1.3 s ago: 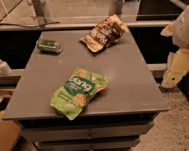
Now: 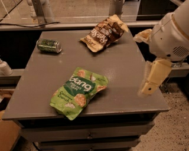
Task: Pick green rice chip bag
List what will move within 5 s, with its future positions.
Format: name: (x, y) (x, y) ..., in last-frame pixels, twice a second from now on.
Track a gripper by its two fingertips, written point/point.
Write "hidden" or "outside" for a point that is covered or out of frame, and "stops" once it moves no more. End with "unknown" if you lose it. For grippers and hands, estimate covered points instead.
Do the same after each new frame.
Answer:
robot gripper: (141, 94)/(134, 39) (126, 100)/(121, 43) (112, 102)/(110, 45) (99, 102)/(99, 47) (85, 104)/(84, 48) (71, 107)/(69, 49) (72, 111)/(67, 54) (80, 115)/(71, 60) (84, 115)/(72, 64) (87, 115)/(75, 67) (86, 114)/(77, 72)

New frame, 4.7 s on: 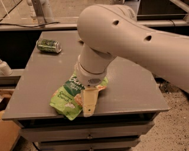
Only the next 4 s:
green rice chip bag: (78, 92) (78, 92) (76, 91) (73, 87) (70, 78) (72, 69) (80, 65) (99, 52) (114, 42)
robot gripper: (88, 116)/(76, 69) (85, 113)/(77, 74) (83, 111)/(77, 79) (80, 98)/(76, 81) (76, 84)/(74, 72) (76, 73)/(75, 61) (84, 69)/(83, 57) (103, 56)/(101, 44) (119, 47)/(116, 34)

